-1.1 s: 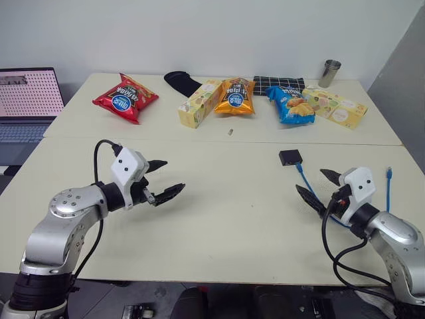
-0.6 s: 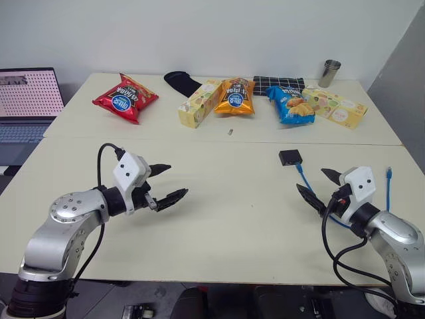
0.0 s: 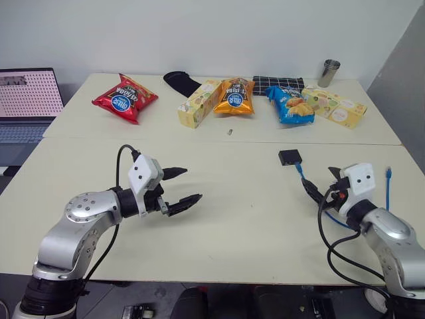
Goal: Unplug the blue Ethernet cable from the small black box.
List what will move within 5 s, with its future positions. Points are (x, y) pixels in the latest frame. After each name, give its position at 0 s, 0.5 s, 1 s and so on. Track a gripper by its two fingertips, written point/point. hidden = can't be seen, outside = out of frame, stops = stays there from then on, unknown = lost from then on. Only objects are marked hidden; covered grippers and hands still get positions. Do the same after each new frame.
small black box: (290, 158) (281, 159) (269, 160) (255, 163) (231, 173) (220, 180) (221, 185) (224, 191) (225, 197) (225, 200) (224, 202)
blue Ethernet cable: (348, 203) (345, 200) (341, 197) (335, 193) (317, 186) (310, 184) (309, 186) (311, 188) (312, 192) (312, 194) (314, 199)
left gripper: (188, 170)/(203, 195) (199, 173)/(212, 196) (205, 174)/(218, 194) (212, 175)/(224, 192) (220, 178)/(226, 190) (224, 182)/(226, 189) (225, 185)/(226, 192) (227, 191)/(228, 197) (228, 196)/(228, 203) (228, 199)/(229, 206) (226, 201)/(227, 208)
right gripper: (328, 167)/(301, 177) (312, 166)/(292, 172) (293, 165)/(282, 169) (273, 164)/(271, 168) (252, 167)/(251, 172) (242, 171)/(241, 178) (239, 169)/(238, 184) (238, 169)/(235, 192) (239, 189)/(236, 203) (239, 193)/(238, 199) (243, 195)/(242, 201)

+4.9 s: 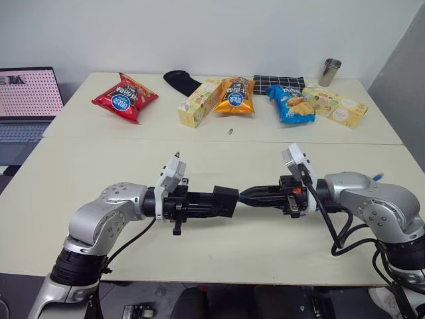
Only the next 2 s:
small black box: (226, 201) (215, 199) (203, 181) (175, 149) (168, 158)
blue Ethernet cable: (313, 197) (318, 202) (321, 186) stops
left gripper: (228, 200)/(229, 207) (218, 198)/(219, 205) (207, 179)/(209, 185) (176, 146)/(181, 150) (163, 154)/(180, 163)
right gripper: (240, 194)/(238, 200) (261, 188)/(258, 194) (293, 145)/(281, 152) (250, 150)/(240, 170) (245, 156)/(235, 176)

